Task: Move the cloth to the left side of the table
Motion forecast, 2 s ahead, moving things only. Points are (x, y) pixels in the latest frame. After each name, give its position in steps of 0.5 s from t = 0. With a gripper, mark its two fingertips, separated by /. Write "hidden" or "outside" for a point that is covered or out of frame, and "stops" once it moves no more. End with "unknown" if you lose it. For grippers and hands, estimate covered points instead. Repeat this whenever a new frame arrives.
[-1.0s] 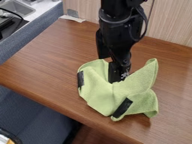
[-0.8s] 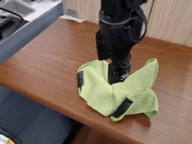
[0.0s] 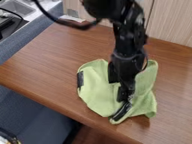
green cloth with black tape: (117, 90) (116, 90) (102, 74) (85, 59) (78, 54)
black robot gripper: (121, 102)/(127, 100) (121, 105)/(127, 103) (108, 89)/(113, 87) (91, 72)/(96, 70) (84, 63)/(89, 61)

